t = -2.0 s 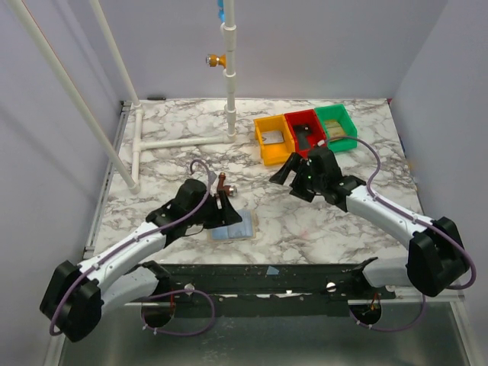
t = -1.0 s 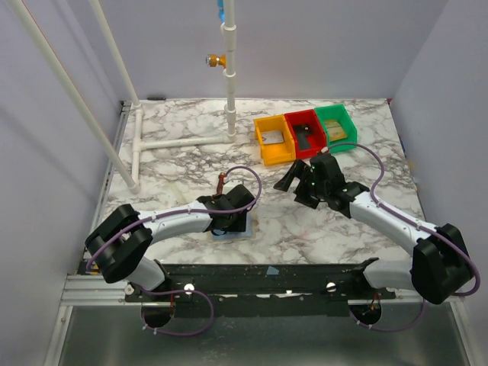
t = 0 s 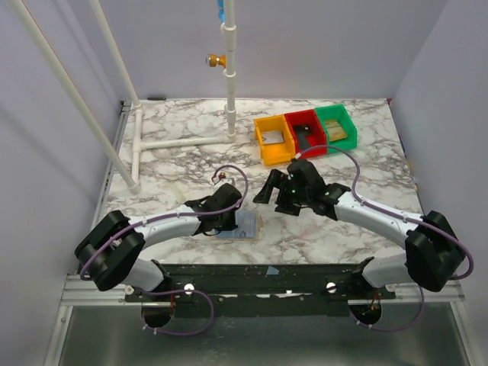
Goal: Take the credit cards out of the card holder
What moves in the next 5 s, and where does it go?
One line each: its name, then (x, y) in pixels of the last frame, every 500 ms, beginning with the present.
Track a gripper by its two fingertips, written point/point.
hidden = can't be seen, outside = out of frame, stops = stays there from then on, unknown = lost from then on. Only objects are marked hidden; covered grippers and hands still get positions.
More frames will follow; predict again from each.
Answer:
robot's left gripper: (235, 226)/(235, 226) (238, 225)/(238, 225) (238, 225)/(238, 225) (238, 225)/(238, 225) (237, 226)/(237, 226) (235, 228)/(235, 228) (234, 229)/(234, 229) (225, 228)/(230, 227) (219, 228)/(223, 227) stops
robot's right gripper: (254, 200)/(274, 209) (240, 202)/(257, 214) (237, 198)/(254, 209) (233, 207)/(250, 218) (231, 207)/(247, 220) (233, 211)/(243, 220) (237, 220)/(239, 221) (231, 217)/(231, 217) (220, 222)/(221, 223) (211, 218)/(225, 225) (212, 211)/(227, 218)

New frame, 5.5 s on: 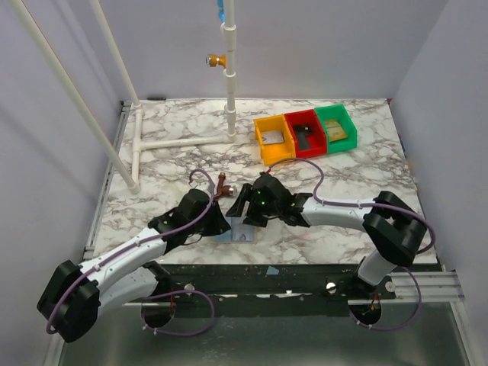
robot's right gripper: (227, 214)/(243, 221) (241, 220)/(255, 223) (246, 224)/(252, 225) (249, 225)/(249, 226) (245, 225)/(246, 225) (244, 225)/(244, 225) (245, 225)/(245, 225) (245, 224)/(245, 224) (246, 222)/(246, 222) (248, 221)/(248, 221) (247, 222)/(251, 222)

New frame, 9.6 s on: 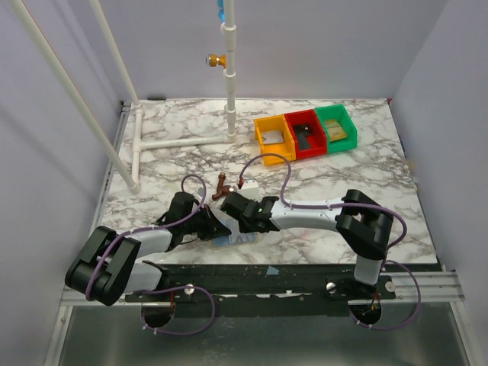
blue card holder: (233, 231) (233, 230) (233, 230) (233, 230) (233, 230) (234, 230) (239, 230) (243, 231) stops
silver credit card: (238, 230) (236, 230) (235, 230) (235, 230) (235, 230) (235, 230) (241, 230) (246, 231) stops
robot's left gripper: (229, 231)/(229, 231) (228, 230)/(228, 230) (226, 230)/(226, 230) (226, 230)/(226, 230) (226, 230)/(226, 230) (225, 228)/(225, 228) (227, 228)/(227, 228) (241, 231)/(241, 231) stops
robot's right gripper: (247, 224)/(247, 224) (247, 224)/(247, 224) (245, 224)/(245, 224) (245, 224)/(245, 224) (246, 224)/(246, 224) (250, 221)/(250, 221) (255, 222)/(259, 221) (257, 222)/(262, 221) (259, 228)/(264, 227) stops

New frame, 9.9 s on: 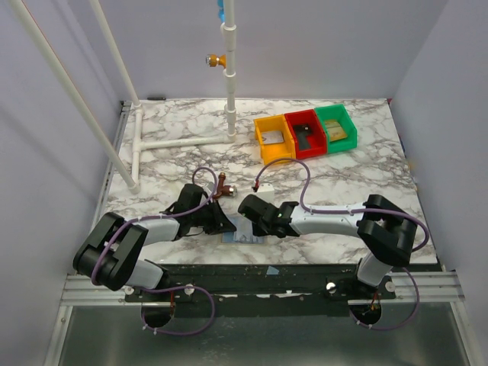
silver credit card: (243, 230) (244, 230) (245, 230) (245, 230) (243, 230) (242, 230) (237, 230) (230, 229) (226, 226) (228, 219) (230, 213)
robot's left gripper: (234, 228)/(235, 228) (234, 228)/(234, 228) (237, 229)/(237, 229) (237, 229)/(237, 229) (234, 229)/(234, 229) (233, 229)/(233, 229) (229, 228)/(229, 228) (220, 228)/(220, 228) (218, 224)/(218, 224) (220, 217)/(220, 217) (227, 208)/(227, 208)
robot's right gripper: (257, 228)/(259, 227) (258, 227)/(262, 227) (256, 228)/(262, 227) (252, 231)/(258, 230) (251, 229)/(255, 229) (253, 227)/(255, 227) (253, 227)/(255, 227) (253, 227)/(255, 227) (252, 227)/(256, 226) (247, 214)/(270, 211) (254, 191)/(274, 194)

